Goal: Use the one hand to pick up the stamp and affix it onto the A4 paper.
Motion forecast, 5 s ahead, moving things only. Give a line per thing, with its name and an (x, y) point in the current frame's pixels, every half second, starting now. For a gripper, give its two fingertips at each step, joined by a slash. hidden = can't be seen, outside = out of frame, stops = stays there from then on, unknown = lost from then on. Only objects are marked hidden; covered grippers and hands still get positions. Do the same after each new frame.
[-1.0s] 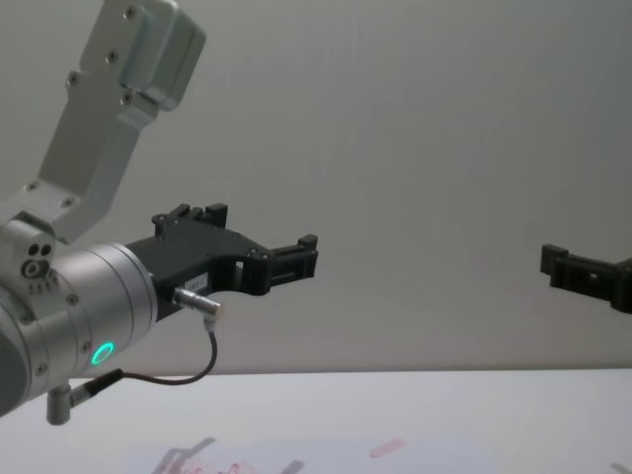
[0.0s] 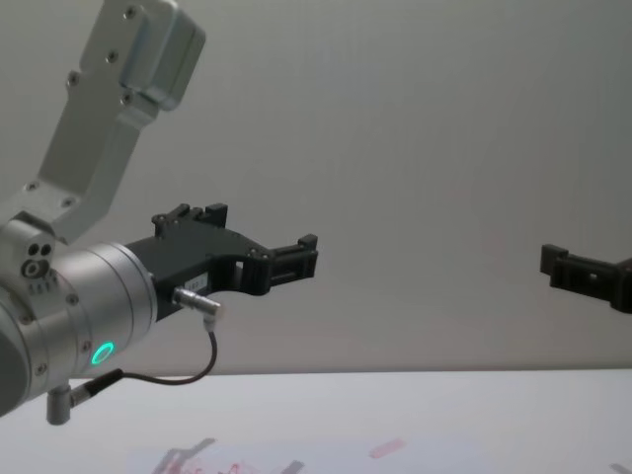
right gripper: (547, 259)/(630, 228) outside outside outside outside outside outside outside outside outside (428, 402)/(457, 392)

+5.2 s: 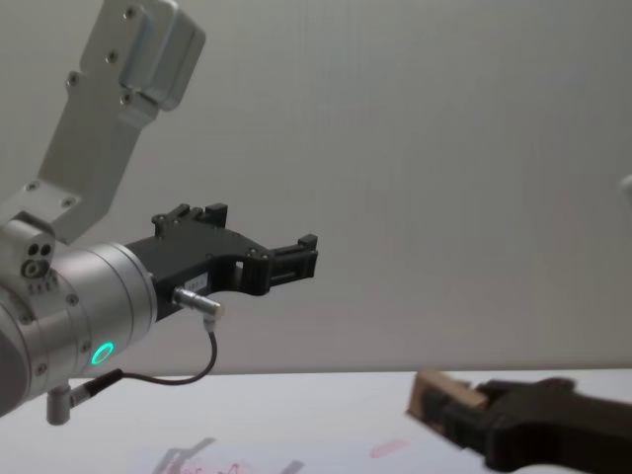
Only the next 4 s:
wooden stamp: (445, 407) (410, 463) hidden (378, 437) (442, 341) hidden hidden hidden hidden
right gripper: (428, 402)/(457, 392) outside outside (359, 435)/(391, 424) (425, 336)/(456, 329) outside outside outside outside

